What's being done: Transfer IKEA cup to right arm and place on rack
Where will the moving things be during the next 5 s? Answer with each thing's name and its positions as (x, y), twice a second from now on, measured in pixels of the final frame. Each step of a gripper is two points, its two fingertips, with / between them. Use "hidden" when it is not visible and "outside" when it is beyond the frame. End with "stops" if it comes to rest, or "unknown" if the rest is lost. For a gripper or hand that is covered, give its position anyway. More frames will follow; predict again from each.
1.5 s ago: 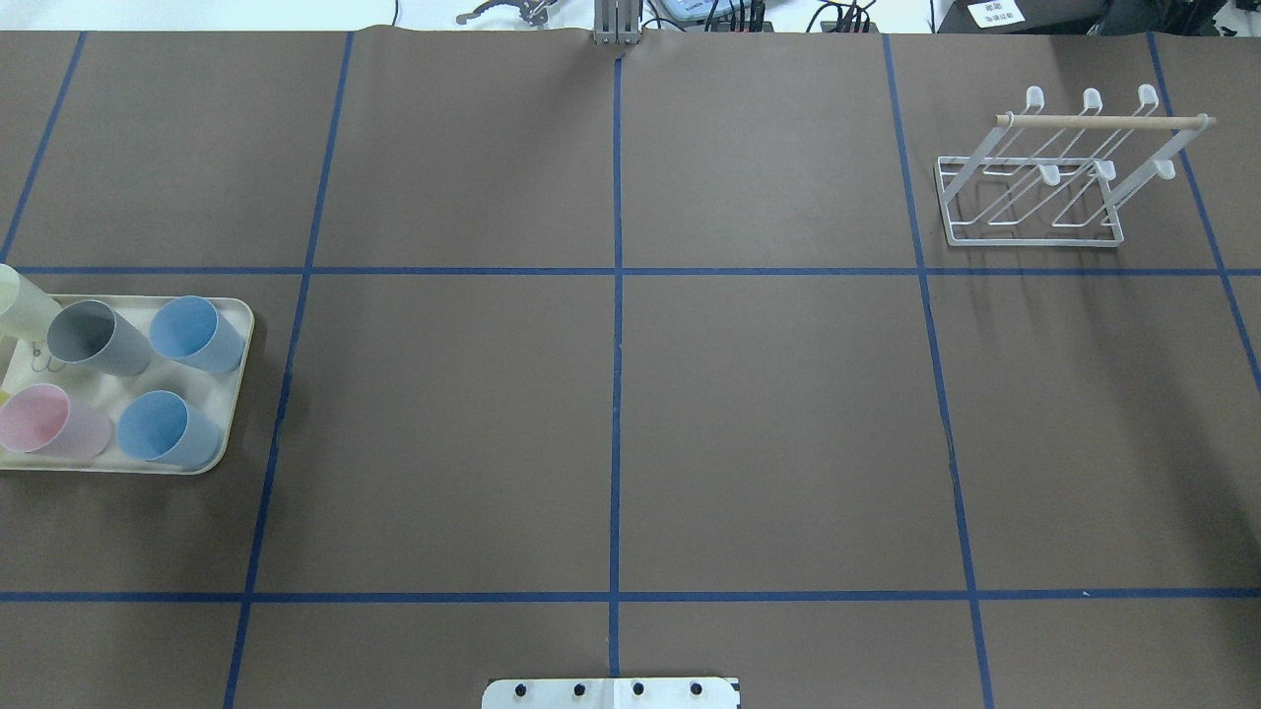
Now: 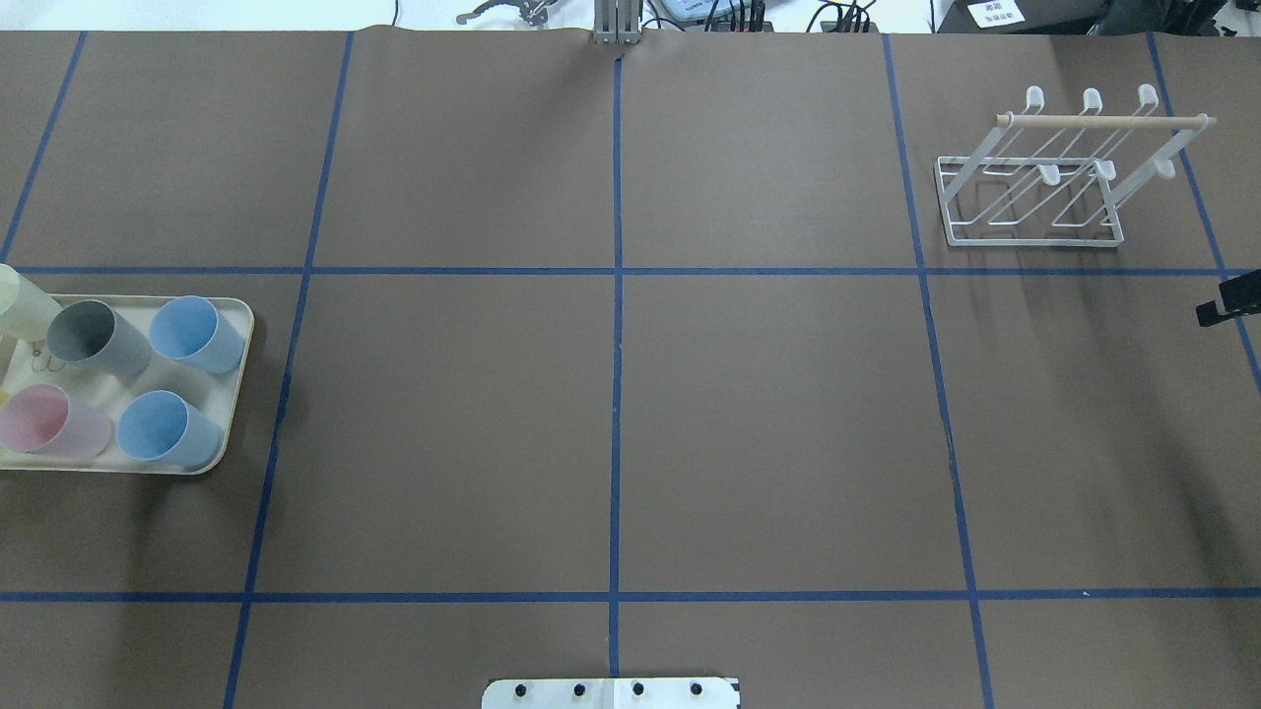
yellow cup: hidden hidden hidden hidden (84, 226) (338, 215) (453, 203) (529, 181) (515, 155) (512, 171) (518, 211)
robot's left gripper: outside outside outside outside (1, 227)/(4, 226) (310, 246)/(312, 244) (461, 249)/(463, 246) (517, 229)/(517, 226) (505, 192)/(505, 188) (501, 215)/(500, 212) (506, 256)/(506, 252)
robot's right gripper: (1202, 317)/outside (1201, 317)/outside (1186, 299)/(1255, 303) (1061, 258)/(1132, 263) (917, 243)/(985, 256) (773, 251)/(834, 281) (676, 253)/(725, 297) (638, 263)/(663, 315) (607, 249)/(629, 305) (587, 250)/(609, 307) (572, 250)/(593, 307)

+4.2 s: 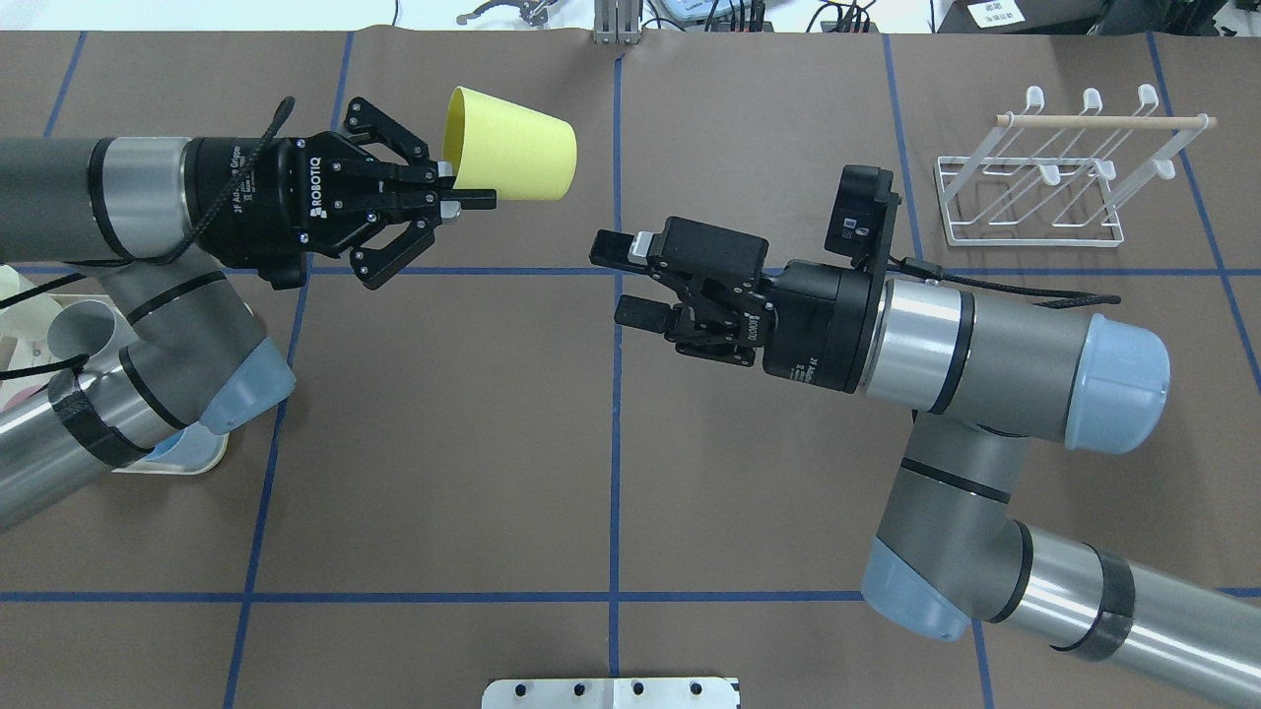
yellow cup: (508, 148) (514, 187) (520, 225) (513, 229) (518, 238) (515, 238) (513, 238) (511, 238) (508, 242) (537, 250) (587, 259)
robot's left gripper: (498, 194)/(498, 190) (507, 233)/(506, 229) (500, 272)/(501, 268) (495, 277)/(495, 273) (498, 286)/(498, 282) (496, 287)/(496, 283) (495, 288)/(495, 283) (494, 288)/(494, 284) (486, 295)/(487, 287) (470, 339)/(474, 258) (390, 386)/(390, 253)
robot's right gripper: (595, 248)/(618, 305) (583, 252)/(604, 309) (568, 246)/(588, 305) (561, 251)/(582, 310) (564, 240)/(580, 301) (561, 238)/(576, 299) (556, 225)/(570, 288) (550, 222)/(565, 285) (540, 230)/(552, 276) (546, 232)/(557, 278) (591, 245)/(601, 281)

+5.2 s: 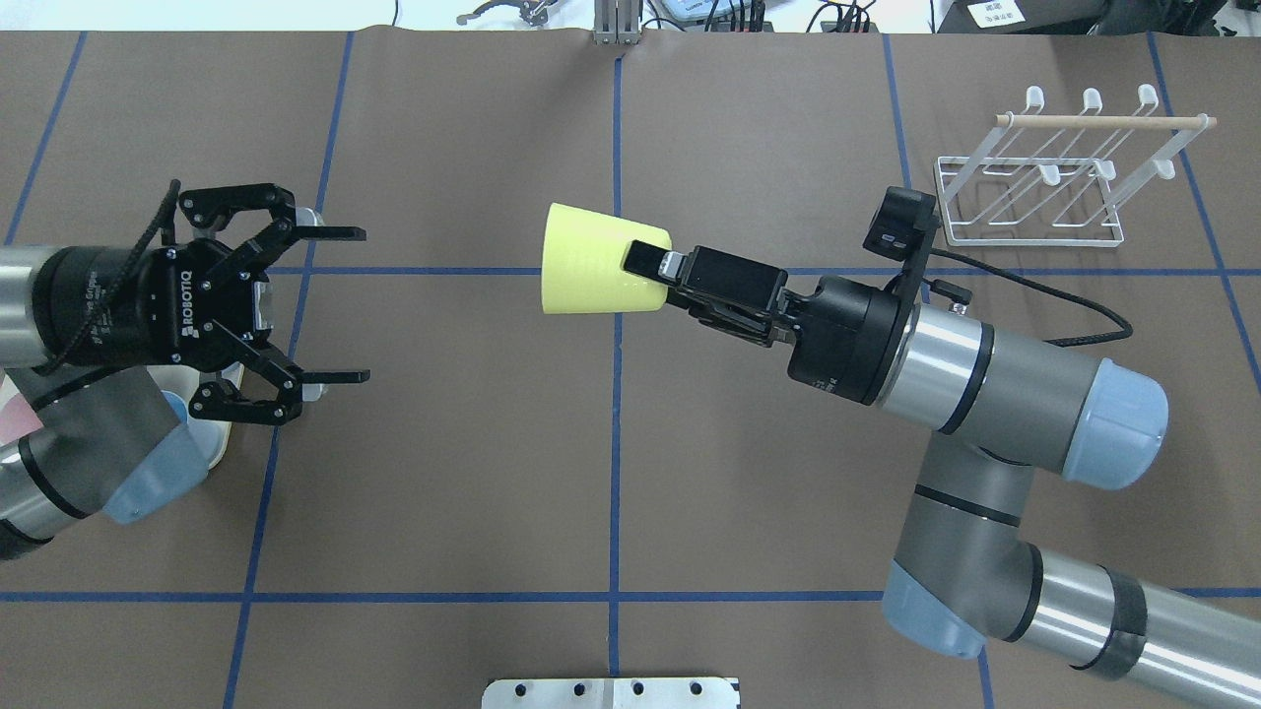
yellow cup: (605, 262) (734, 216) (878, 183) (1031, 160) (1107, 167) (1092, 176) (1082, 178) (1080, 179) (1053, 189) (1033, 195) (1028, 193)
robot's left gripper: (372, 369)/(366, 238) (344, 306)/(338, 185) (293, 254)/(303, 159) (207, 201)/(238, 139) (133, 186)/(182, 143) (118, 188)/(167, 146) (110, 196)/(159, 154) (105, 202)/(155, 160) (105, 203)/(154, 161) (75, 218)/(129, 187) outside/(53, 243)
robot's right gripper: (626, 253)/(641, 278) (737, 210)/(769, 220) (887, 157)/(932, 154) (1040, 135)/(1092, 130) (1110, 152)/(1165, 146) (1084, 164)/(1137, 157) (1076, 164)/(1129, 156) (1073, 164)/(1126, 156) (1058, 170)/(1111, 162) (1045, 177)/(1111, 167) (1039, 175)/(1111, 163)

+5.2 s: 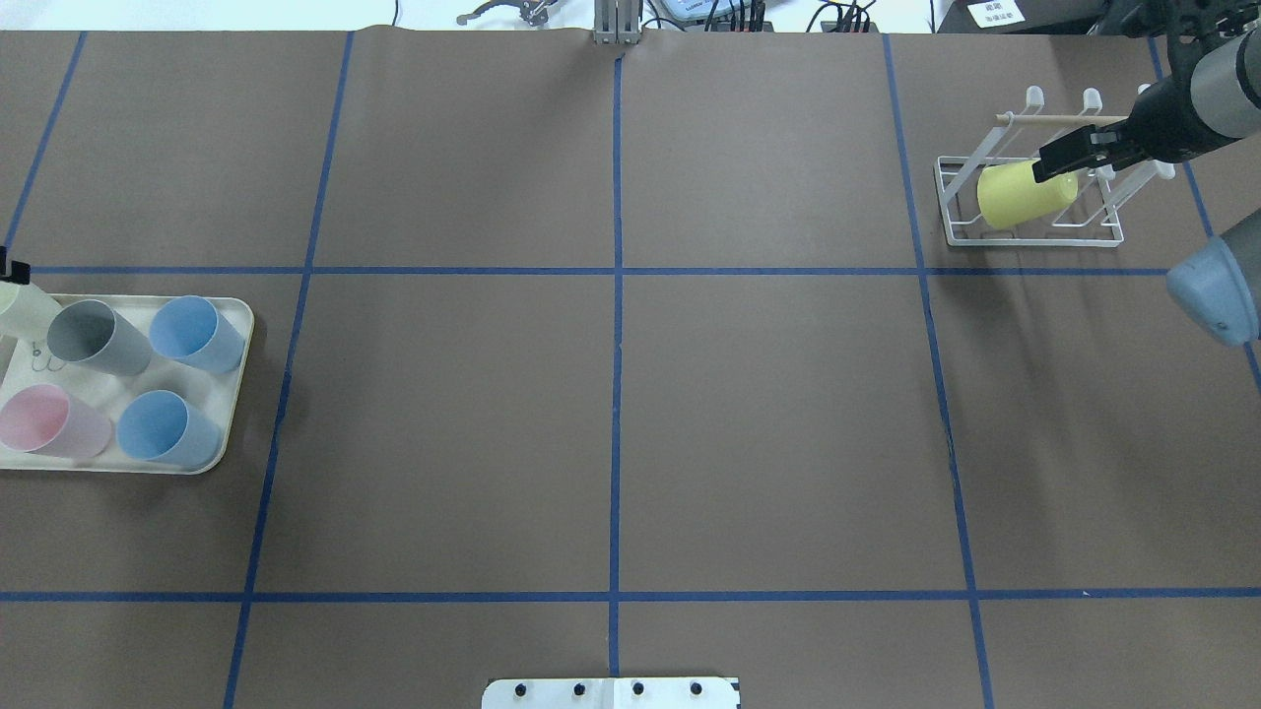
pink cup: (53, 423) (53, 423) (53, 423) (53, 423) (52, 426) (28, 426) (10, 386) (123, 344) (329, 304) (480, 273) (515, 257)
robot's left gripper: outside/(27, 276) outside outside outside/(29, 426) outside/(27, 437) (4, 447)/(8, 447) outside (6, 324)/(8, 322) (299, 286)/(302, 284) (465, 314)/(467, 311) (561, 293)/(562, 289)
robot's right gripper: (1038, 174)/(1110, 162) (1038, 174)/(1110, 163) (1038, 175)/(1110, 164) (1032, 181)/(1102, 171) (1035, 184)/(1104, 175) (1033, 181)/(1102, 172) (1028, 177)/(1097, 167) (980, 178)/(1050, 182) (876, 193)/(933, 220) (824, 205)/(866, 246) (805, 204)/(835, 251)

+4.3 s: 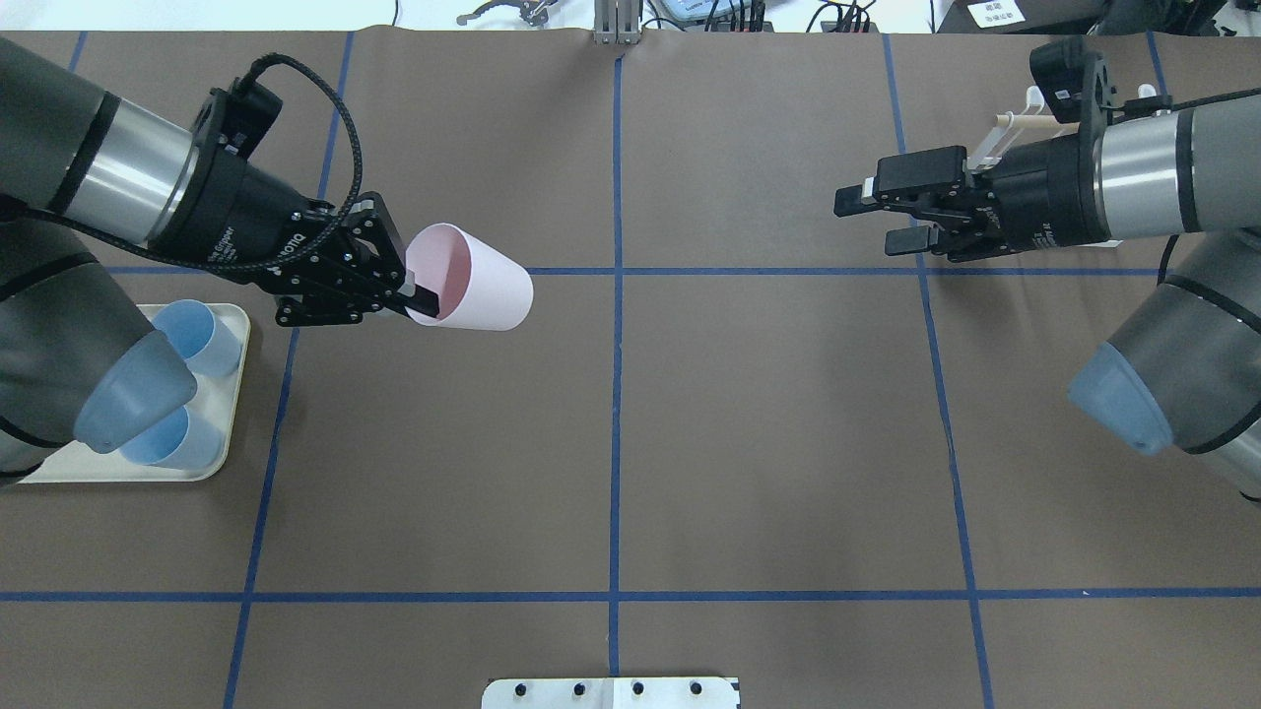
pink cup: (469, 278) (504, 262) (538, 246) (573, 230) (603, 250) (614, 260) (621, 267) (624, 272) (625, 274) (630, 258) (640, 231)
robot's left gripper: (434, 311)/(437, 308) (542, 300)/(544, 296) (555, 275)/(555, 271) (562, 281)/(561, 276) (588, 304)/(587, 298) (603, 320)/(602, 315) (602, 322)/(602, 317) (607, 329)/(606, 324) (609, 332)/(608, 326) (608, 343)/(603, 312) (562, 358)/(542, 255)
robot's right gripper: (837, 205)/(883, 242) (811, 208)/(845, 252) (777, 196)/(792, 255) (714, 203)/(720, 269) (674, 211)/(682, 279) (655, 212)/(664, 281) (649, 214)/(658, 282) (648, 216)/(656, 283) (645, 217)/(653, 281) (639, 225)/(646, 275) (643, 217)/(648, 267)

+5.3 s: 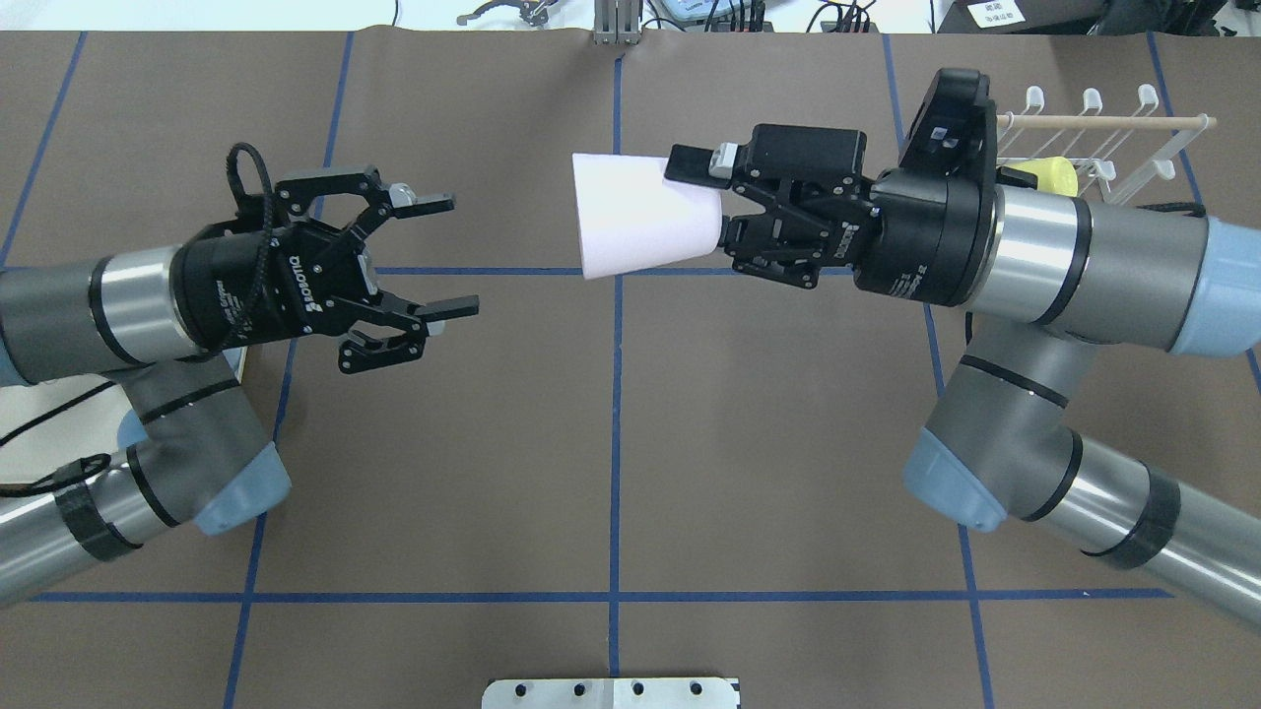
pink cup: (646, 215) (833, 172) (1020, 130) (1129, 121) (1153, 147) (1177, 172) (1151, 178) (1141, 169) (1141, 171) (1125, 180) (1108, 190)
robot's left gripper: (483, 299)/(459, 205) (368, 235)/(368, 142) (240, 152)/(254, 67) (151, 127)/(177, 56) (129, 130)/(155, 59) (124, 133)/(150, 62) (117, 142)/(143, 71) stops
robot's right gripper: (669, 164)/(671, 218) (817, 65)/(832, 108) (1033, 56)/(1062, 80) (1176, 92)/(1217, 97) (1216, 125)/outside (1169, 144)/(1219, 139) (1137, 151)/(1188, 145) (1130, 143)/(1180, 137) (1128, 146)/(1178, 139) (1123, 146)/(1173, 140) (1103, 148)/(1152, 142)

